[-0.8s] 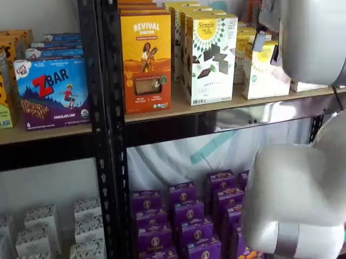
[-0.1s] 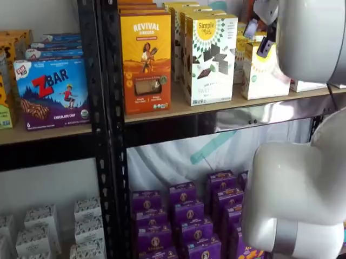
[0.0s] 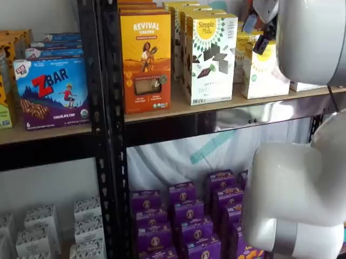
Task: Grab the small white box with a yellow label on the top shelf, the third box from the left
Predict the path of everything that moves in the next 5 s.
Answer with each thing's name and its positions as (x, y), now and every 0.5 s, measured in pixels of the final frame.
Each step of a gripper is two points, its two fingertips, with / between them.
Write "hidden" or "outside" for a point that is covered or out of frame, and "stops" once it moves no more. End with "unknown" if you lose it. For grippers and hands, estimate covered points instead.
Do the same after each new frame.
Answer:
small white and yellow box: (267, 70) (267, 70) (267, 70) (267, 70) (267, 70) (268, 70) (268, 70) (269, 70) (270, 70) (272, 72) (274, 75)
robot gripper: (247, 32)/(257, 53) (248, 34)/(260, 55) (255, 43)/(268, 63) (256, 44)/(270, 64) (258, 46)/(271, 66) (262, 52)/(271, 67) (264, 58)/(270, 67) (264, 61)/(269, 67) (265, 60)/(269, 66) (267, 62)/(270, 68) (268, 65)/(272, 71)

